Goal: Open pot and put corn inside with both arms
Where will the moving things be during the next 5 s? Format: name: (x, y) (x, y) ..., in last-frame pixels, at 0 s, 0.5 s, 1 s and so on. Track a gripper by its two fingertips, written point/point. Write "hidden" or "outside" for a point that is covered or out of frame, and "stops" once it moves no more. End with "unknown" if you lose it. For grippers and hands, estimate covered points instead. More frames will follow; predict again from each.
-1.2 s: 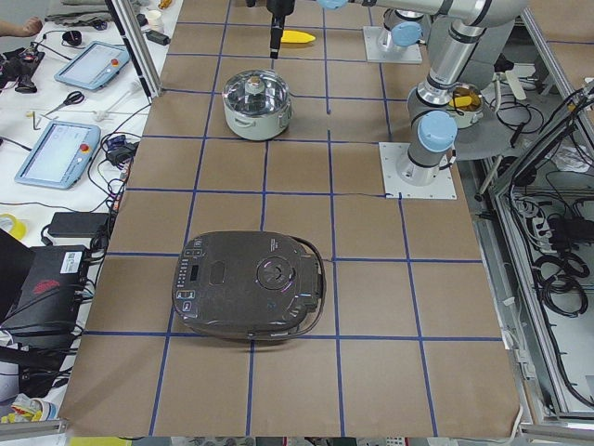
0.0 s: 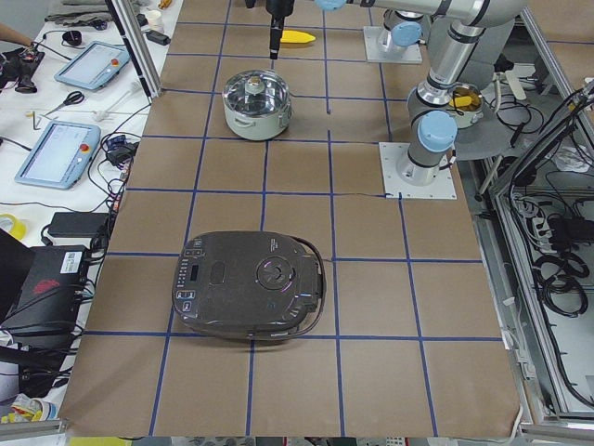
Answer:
glass pot lid: (255, 91) (255, 91) (255, 91) (255, 91) (255, 91) (255, 91) (255, 90) (255, 83) (254, 91) (248, 134) (250, 166)
robot's left gripper: (273, 61)/(275, 44) (273, 61)/(275, 44) (271, 62)/(273, 45) (254, 69)/(255, 52) (250, 89)/(251, 72) (251, 95)/(252, 78) (252, 93)/(253, 78) (253, 90)/(253, 82) (251, 77)/(252, 67) (243, 125)/(244, 114) (246, 176)/(247, 165)
robot's right gripper: outside outside outside outside outside outside (277, 16)/(281, 5) (285, 38)/(287, 27) (285, 44)/(284, 33) (286, 45)/(285, 34) (287, 48)/(287, 38)

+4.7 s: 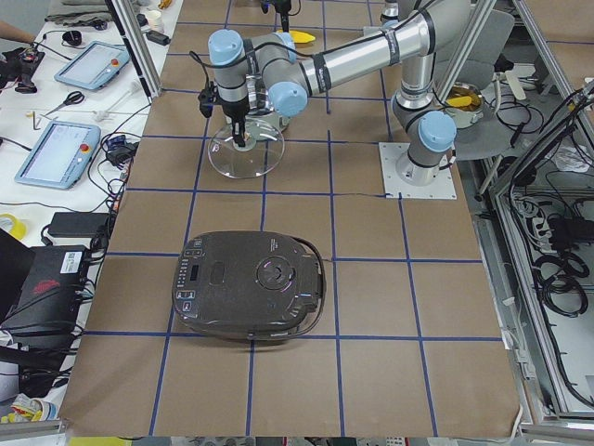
glass pot lid: (246, 149) (253, 176) (258, 194) stops
yellow corn cob: (294, 37) (294, 36) (289, 31) (277, 32) (263, 43) (251, 54) (252, 72) (254, 87) (255, 102) stops
robot's left gripper: (242, 146)/(243, 135) (250, 187)/(251, 176) (255, 193)/(256, 182) (257, 193)/(258, 182) (257, 193)/(258, 182) (258, 194)/(259, 182) (255, 196)/(258, 175) (243, 167)/(248, 146) (247, 123)/(254, 104) (266, 79)/(269, 61) (272, 66)/(275, 49)
robot's right gripper: (287, 46)/(286, 35) (287, 50)/(287, 40) (281, 44)/(281, 38) (268, 30)/(268, 24) (252, 32)/(254, 27) (241, 64)/(243, 59) (243, 82)/(245, 77) (248, 90)/(248, 79) (251, 83)/(249, 68) (256, 45)/(258, 32) (273, 11)/outside

